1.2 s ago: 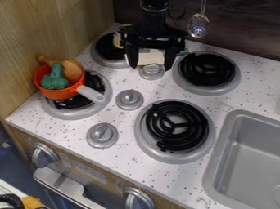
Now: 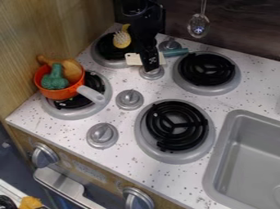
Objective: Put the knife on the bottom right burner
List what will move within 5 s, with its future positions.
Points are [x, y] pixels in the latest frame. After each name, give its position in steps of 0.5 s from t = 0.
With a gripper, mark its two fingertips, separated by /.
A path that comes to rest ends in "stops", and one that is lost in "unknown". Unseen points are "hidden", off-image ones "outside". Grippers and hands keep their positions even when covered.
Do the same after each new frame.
toy knife with teal handle: [156, 57] [156, 57] [156, 57] [156, 57] [156, 57] [156, 57] [157, 56] [163, 54] [167, 52] [165, 52] [161, 53]
black robot gripper: [145, 52]/[152, 71] [134, 51]/[137, 70] [128, 51]/[127, 70] [129, 52]/[128, 71] [132, 54]/[130, 72] [134, 56]/[130, 74] [136, 57]/[132, 72] [138, 58]/[136, 68] [139, 57]/[138, 63] [138, 53]/[137, 58] [136, 51]/[135, 56]

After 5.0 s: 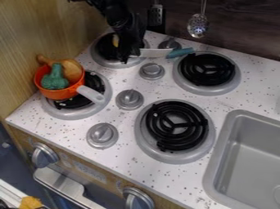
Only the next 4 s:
toy knife with teal handle: [161, 53] [157, 51] [156, 51] [158, 59] [164, 68] [168, 78] [169, 88] [171, 93] [172, 99]
black robot gripper: [136, 51]/[135, 56] [137, 46]/[136, 50] [143, 40]/[144, 45] [149, 45]/[151, 49] [155, 55]/[159, 58] [161, 67]/[166, 70] [166, 85]/[172, 88] [170, 96]/[176, 99] [174, 106]/[181, 110]

